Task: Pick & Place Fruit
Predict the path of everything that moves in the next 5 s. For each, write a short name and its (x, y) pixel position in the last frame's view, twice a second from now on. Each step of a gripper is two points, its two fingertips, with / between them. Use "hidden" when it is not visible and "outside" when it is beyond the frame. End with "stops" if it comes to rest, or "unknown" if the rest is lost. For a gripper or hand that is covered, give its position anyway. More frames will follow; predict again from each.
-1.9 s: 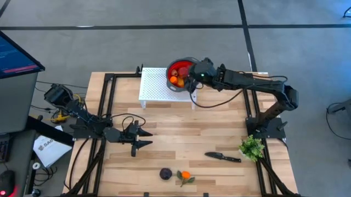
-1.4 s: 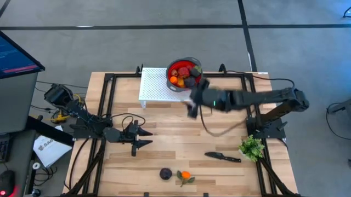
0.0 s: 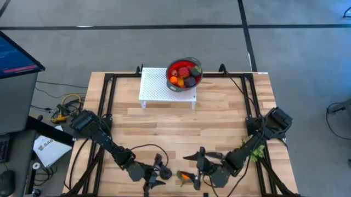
dark purple plum: (166, 173) (166, 173) (166, 172) (168, 149) (171, 113) (174, 84) (176, 79) stops
robot's left gripper: (171, 172)/(166, 184) (170, 170)/(166, 181) (171, 168)/(166, 180) (171, 168)/(167, 178) (178, 125)/(179, 136) (174, 75)/(179, 84) (177, 73)/(182, 81) (177, 71)/(183, 83) (172, 99)/(171, 113) (164, 131)/(162, 142) (166, 136)/(164, 147)
robot's right gripper: (180, 172)/(183, 159) (180, 171)/(183, 158) (180, 171)/(183, 158) (180, 170)/(183, 157) (177, 155)/(182, 143) (176, 146)/(181, 135) (176, 144)/(181, 133) (176, 144)/(181, 133) (181, 170)/(178, 159) (188, 182)/(182, 171) (187, 178)/(183, 171)

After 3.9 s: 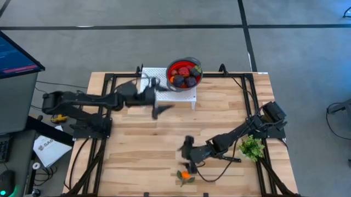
tangerine with leaves: (185, 177) (184, 176) (183, 175) (180, 170) (172, 153) (168, 144) (168, 143) (170, 142) (174, 115) (174, 85) (172, 72)
robot's left gripper: (174, 89)/(175, 104) (165, 127)/(163, 139) (166, 136)/(164, 147) (166, 136)/(164, 147) (164, 149)/(159, 161) (169, 147)/(167, 159) (170, 147)/(169, 152) (171, 146)/(170, 146) (179, 123)/(179, 123) (171, 67)/(171, 67) (174, 67)/(175, 68)
robot's right gripper: (178, 162)/(177, 150) (189, 183)/(182, 171) (186, 180)/(181, 172) (183, 173)/(181, 169) (173, 155)/(173, 151) (170, 145)/(169, 142) (170, 146)/(169, 142) (170, 146)/(169, 142) (172, 144)/(172, 137) (169, 138)/(170, 130) (169, 134)/(170, 127)

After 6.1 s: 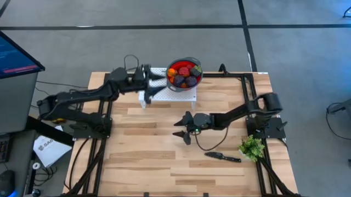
black knife: (223, 157) (223, 157) (223, 157) (223, 157) (218, 154) (183, 132) (183, 127) (183, 123) (182, 119) (181, 116) (161, 100)
robot's left gripper: (167, 76)/(167, 85) (162, 116)/(160, 122) (159, 124)/(158, 129) (159, 123)/(159, 128) (159, 122)/(159, 128) (159, 126)/(158, 131) (159, 125)/(157, 132) (175, 120)/(173, 134) (177, 120)/(177, 129) (177, 119)/(177, 123) (159, 107)/(161, 111)
robot's right gripper: (172, 134)/(173, 126) (183, 136)/(182, 126) (214, 154)/(213, 145) (226, 162)/(228, 153) (221, 155)/(221, 153) (183, 136)/(184, 133) (179, 126)/(178, 122) (180, 129)/(179, 125) (179, 126)/(178, 122) (177, 121)/(176, 117) (175, 123)/(174, 113)

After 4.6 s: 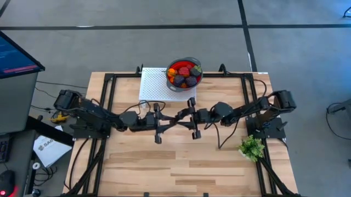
black knife: (181, 115) (156, 96) (143, 79) (157, 83) stops
robot's left gripper: (177, 119)/(177, 123) (152, 102)/(154, 105) (137, 92)/(139, 93) (149, 89)/(152, 91) (152, 87)/(156, 89) (147, 83)/(153, 88) (144, 92)/(147, 97) (144, 94)/(147, 99) (144, 94)/(147, 99) (145, 95)/(147, 101) (143, 95)/(145, 100)
robot's right gripper: (176, 121)/(175, 116) (175, 123)/(174, 113) (175, 125)/(174, 117) (175, 129)/(174, 121) (175, 128)/(174, 121) (180, 123)/(180, 117) (208, 121)/(207, 118) (227, 118)/(226, 115) (221, 120)/(221, 117) (220, 114)/(220, 111) (220, 114)/(220, 111)

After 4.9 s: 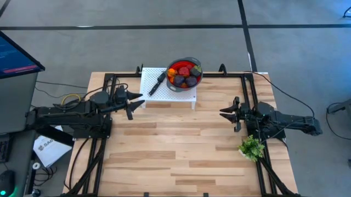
robot's left gripper: (143, 95)/(145, 100) (143, 95)/(144, 99) (142, 100)/(143, 103) (136, 105)/(136, 106) (140, 110)/(140, 110) (139, 115)/(139, 115) stops

